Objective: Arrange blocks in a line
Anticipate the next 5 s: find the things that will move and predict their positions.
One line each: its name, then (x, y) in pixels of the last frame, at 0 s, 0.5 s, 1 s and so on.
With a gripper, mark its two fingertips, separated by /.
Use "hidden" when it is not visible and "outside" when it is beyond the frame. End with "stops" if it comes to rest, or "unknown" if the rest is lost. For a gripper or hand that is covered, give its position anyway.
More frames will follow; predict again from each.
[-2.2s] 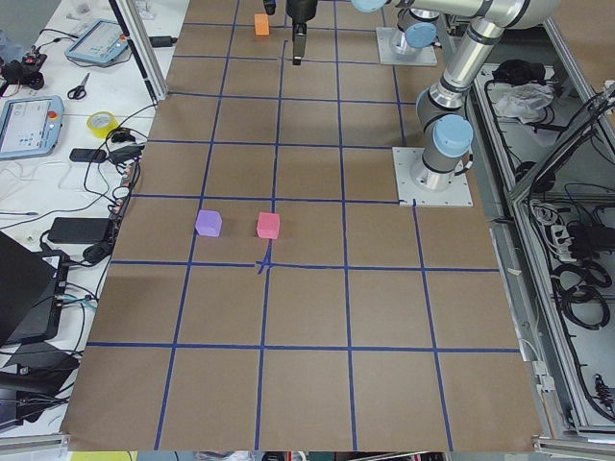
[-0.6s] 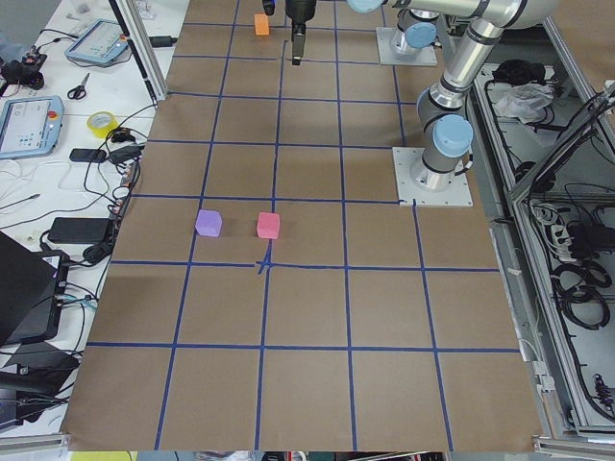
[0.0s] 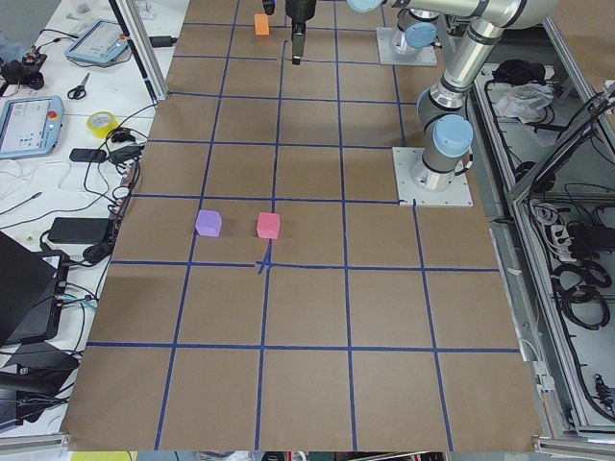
robot's right gripper: outside outside outside outside (264, 10)/outside (262, 22)/(260, 9) (262, 26)/(260, 13) (263, 29)/(261, 16) (263, 31)/(262, 18) (257, 24)/(256, 15) (254, 33)/(254, 23)

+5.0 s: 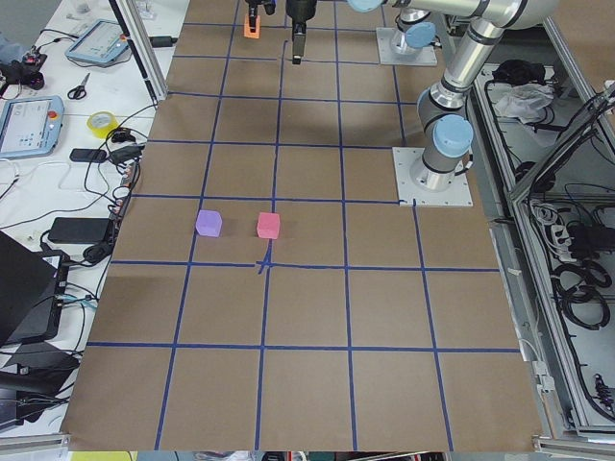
orange block: (252, 26) (253, 50) (254, 74) (258, 84) (262, 94) (264, 98) stops
robot's left gripper: (296, 64)/(296, 43) (296, 64)/(295, 43) (296, 64)/(296, 43) (296, 64)/(296, 43) (296, 64)/(296, 43) (296, 64)/(296, 43) (296, 64)/(295, 43) (296, 65)/(295, 44) (293, 58)/(293, 35) (274, 58)/(278, 38) (263, 70)/(267, 51)
robot's right gripper: (254, 32)/(254, 22) (256, 58)/(258, 48) (258, 83)/(260, 74) (264, 98)/(266, 89) (268, 105)/(269, 95) (268, 106)/(270, 92) (265, 90)/(268, 76) (266, 39)/(270, 26) outside outside outside

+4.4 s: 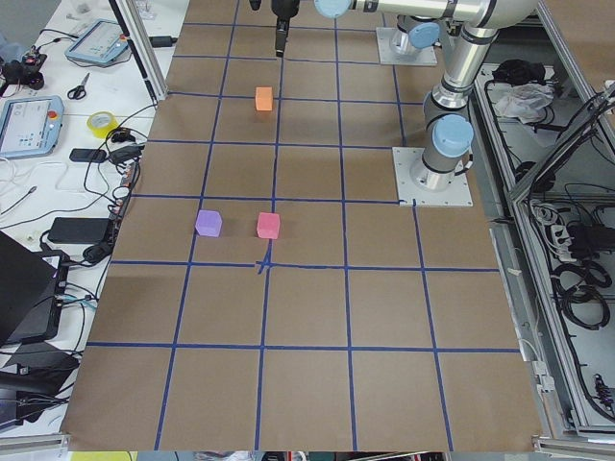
orange block: (264, 99) (264, 99) (264, 99) (264, 99) (264, 100) (264, 100) (263, 99) (263, 98) (258, 114) (250, 144) (242, 172)
robot's left gripper: (277, 57)/(280, 36) (263, 67)/(267, 48) (258, 87)/(262, 69) (256, 101)/(259, 83) (261, 107)/(262, 90) (257, 101)/(258, 83) (259, 104)/(260, 86) (265, 108)/(266, 94) (257, 105)/(257, 95) (245, 132)/(247, 119) (244, 187)/(245, 172)

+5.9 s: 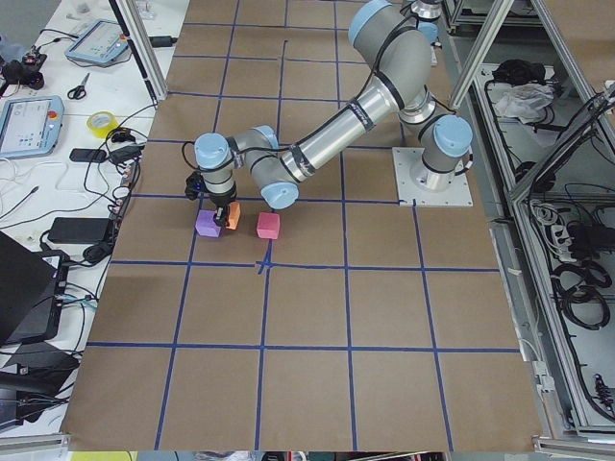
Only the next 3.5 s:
orange block: (229, 215) (233, 218) (237, 221) (240, 223) stops
robot's left gripper: (227, 224)/(231, 210) (233, 227)/(236, 212) (237, 231)/(240, 217) (242, 233)/(245, 218) (242, 234)/(247, 212) (265, 195)/(269, 171) (293, 99)/(294, 79) (307, 63)/(308, 45)

